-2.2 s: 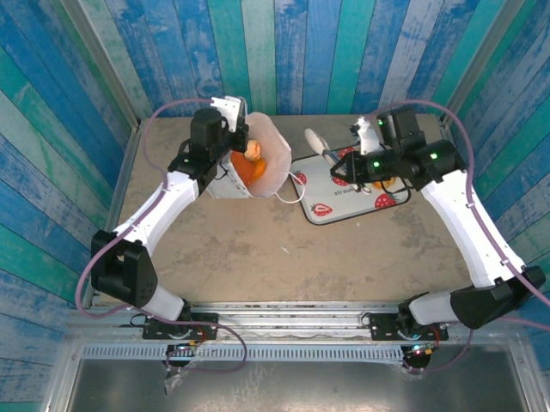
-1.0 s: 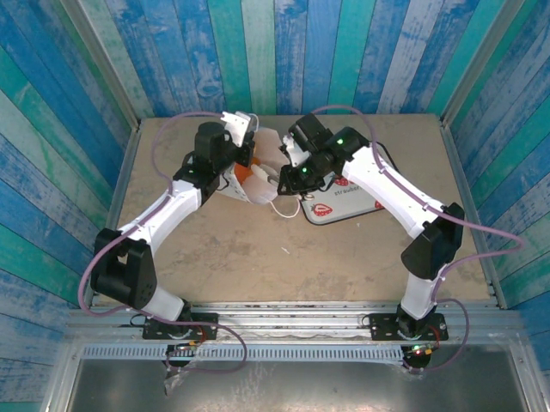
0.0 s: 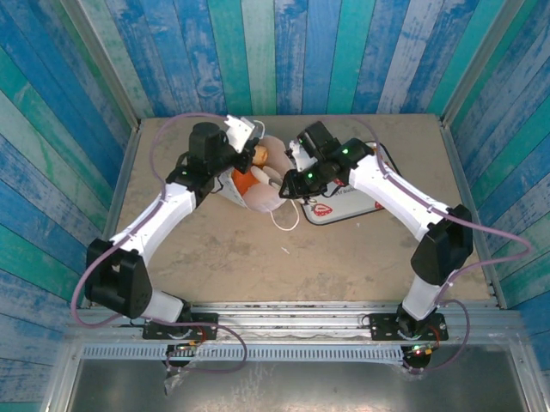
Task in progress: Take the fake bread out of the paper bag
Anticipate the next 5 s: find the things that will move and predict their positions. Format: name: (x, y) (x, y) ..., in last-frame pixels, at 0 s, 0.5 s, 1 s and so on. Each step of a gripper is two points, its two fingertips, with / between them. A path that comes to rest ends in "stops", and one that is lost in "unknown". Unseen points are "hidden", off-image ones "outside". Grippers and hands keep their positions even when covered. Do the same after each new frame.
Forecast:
white-tipped tongs: (278, 183) (277, 184) (273, 184) (269, 182) (264, 185) (265, 186) (269, 185) (278, 175) (293, 171) (320, 163) (357, 162)
red-orange triangular bread: (243, 179) (243, 186) (243, 186) (244, 186) (245, 186) (245, 186) (248, 181) (256, 167) (267, 158) (294, 142) (335, 142)
pale twisted bread roll: (259, 155) (268, 164) (268, 164) (268, 164) (268, 165) (268, 164) (266, 163) (262, 160) (258, 157) stops
long orange bread loaf: (252, 178) (258, 188) (258, 188) (258, 188) (257, 188) (257, 188) (257, 186) (255, 183) (250, 180) stops
robot's left gripper: (258, 141)/(258, 141) (258, 138)/(258, 138) (258, 138)/(258, 138) (258, 138)/(258, 138) (259, 138)/(259, 138) (259, 138)/(259, 138) (256, 135)/(256, 135) (252, 131)/(252, 131) (249, 128)/(249, 128) stops
robot's right gripper: (281, 195)/(292, 194) (279, 197)/(291, 196) (276, 197)/(289, 196) (272, 194)/(285, 193) (267, 197)/(281, 195) (268, 199)/(283, 197) (272, 196)/(284, 194) (283, 187)/(295, 185) (295, 186)/(308, 184) (321, 175)/(334, 173) (355, 176)/(369, 177)

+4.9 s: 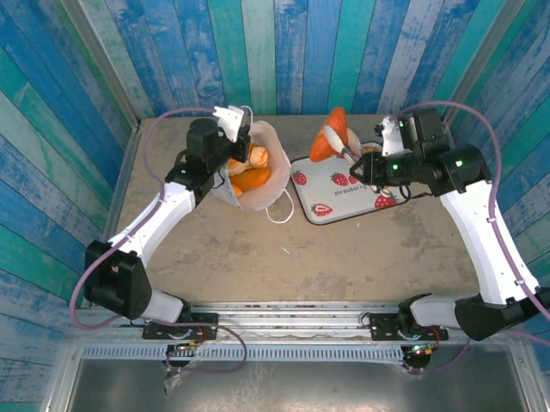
white-tipped tongs: (354, 158) (369, 180) (375, 189) (379, 194) (379, 194) (377, 193) (377, 192) (377, 190) (371, 186) (342, 178) (313, 170)
red-orange triangular bread: (331, 136) (349, 166) (358, 179) (364, 189) (363, 193) (361, 193) (360, 192) (360, 194) stops
robot's right gripper: (351, 171)/(365, 172) (369, 191)/(383, 194) (375, 199)/(389, 202) (379, 203)/(393, 206) (378, 204)/(394, 208) (377, 205)/(391, 208) (375, 202)/(388, 205) (377, 200)/(393, 203) (369, 199)/(384, 202) (338, 185)/(351, 186) (312, 179)/(325, 178)

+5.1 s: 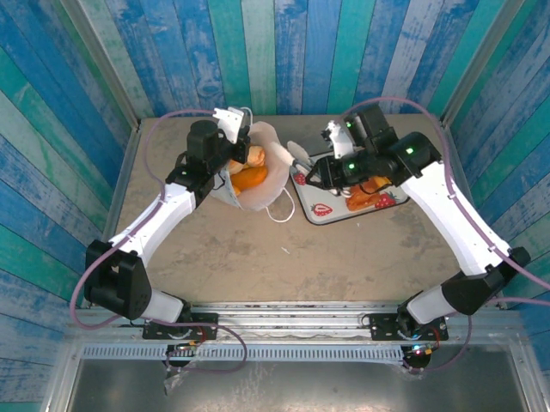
white-tipped tongs: (307, 168) (293, 173) (280, 177) (274, 173) (273, 171) (273, 169) (275, 168) (279, 164) (288, 160) (300, 160) (319, 161)
pale twisted bread roll: (255, 156) (255, 156) (255, 156) (256, 156) (257, 156) (257, 156) (256, 155) (257, 151) (260, 143) (268, 138) (288, 136)
robot's right gripper: (307, 181)/(319, 179) (285, 191)/(297, 189) (279, 189)/(292, 188) (272, 184)/(285, 184) (271, 180)/(285, 180) (270, 178)/(282, 179) (273, 177)/(282, 177) (279, 176)/(287, 175) (285, 173)/(292, 171) (301, 176)/(308, 174) (319, 177)/(326, 175)

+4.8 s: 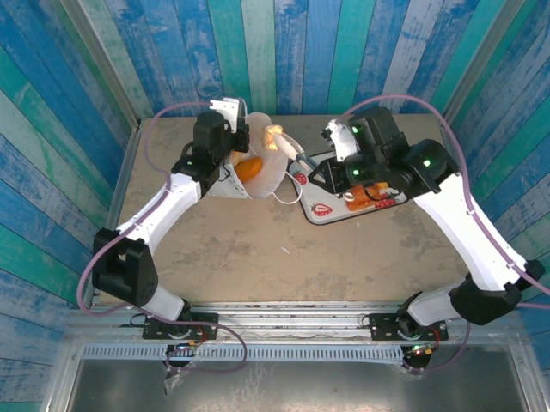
white-tipped tongs: (307, 162) (338, 159) (349, 161) (344, 160) (340, 161) stops
pale twisted bread roll: (272, 137) (312, 133) (332, 143) (336, 147) hidden hidden hidden hidden hidden hidden hidden
robot's right gripper: (310, 178)/(317, 176) (338, 174)/(346, 172) (345, 173)/(353, 171) (344, 171)/(352, 168) (343, 171)/(350, 168) (343, 172)/(351, 168) (335, 177)/(345, 172) (333, 181)/(345, 174) (341, 180)/(352, 173) stops

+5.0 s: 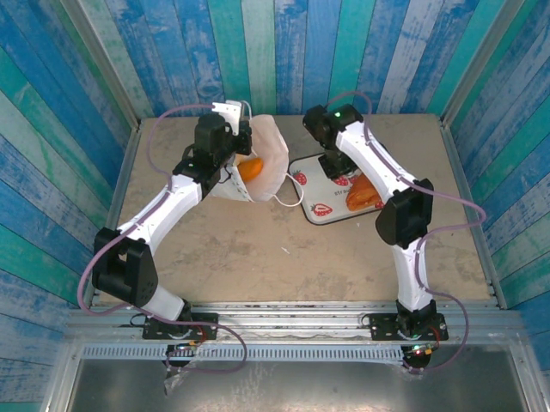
white paper bag: (247, 161) (246, 162) (242, 166) (244, 169) stops
white-tipped tongs: (338, 163) (343, 162) (326, 164) (308, 169) (289, 175) (279, 181) (284, 187) (280, 186) (278, 183) (280, 180) (282, 177)
long orange bread loaf: (247, 169) (247, 170) (242, 167) (244, 172) (247, 177) (249, 180) (250, 179) (253, 178) stops
robot's left gripper: (247, 123)/(247, 123) (248, 125)/(248, 125) (251, 134)/(251, 134) (252, 139)/(252, 139) (254, 138)/(254, 138) (255, 139)/(255, 139) (255, 139)/(255, 139) (257, 140)/(257, 140) (259, 141)/(259, 141) (258, 140)/(258, 140) (257, 136)/(257, 136)
robot's right gripper: (338, 177)/(352, 171) (342, 176)/(356, 170) (326, 178)/(340, 175) (292, 194)/(303, 194) (278, 188)/(289, 189) (278, 192)/(290, 193) (282, 200)/(293, 200) (277, 198)/(289, 198) (275, 195)/(287, 196) (276, 197)/(284, 197) (279, 188)/(286, 188)

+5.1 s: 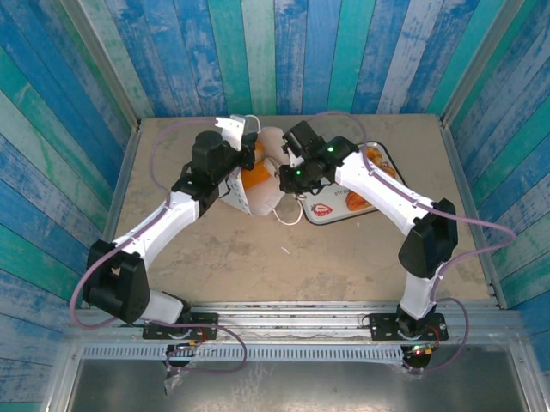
white paper bag: (246, 172) (245, 169) (245, 166) (244, 163) stops
white-tipped tongs: (283, 176) (295, 168) (307, 160) (330, 155) (354, 151) (367, 151) (365, 156) (364, 158) (360, 158) (354, 157) (344, 165)
long orange bread loaf: (255, 174) (260, 164) (265, 154) (292, 142) (320, 130) (340, 131) (349, 145) (356, 147) (355, 148) (351, 147) (343, 155)
robot's left gripper: (256, 135)/(256, 135) (254, 129)/(254, 129) (252, 125)/(252, 125) (247, 119)/(247, 119) (243, 118)/(243, 118) (243, 120)/(243, 120) stops
robot's right gripper: (282, 188)/(289, 187) (296, 182)/(303, 180) (307, 172)/(315, 169) (323, 157)/(332, 154) (354, 146)/(364, 143) (365, 161)/(374, 158) (374, 172)/(383, 169) (376, 171)/(384, 167) (372, 169)/(379, 165) (368, 167)/(375, 163) (359, 176)/(365, 172)

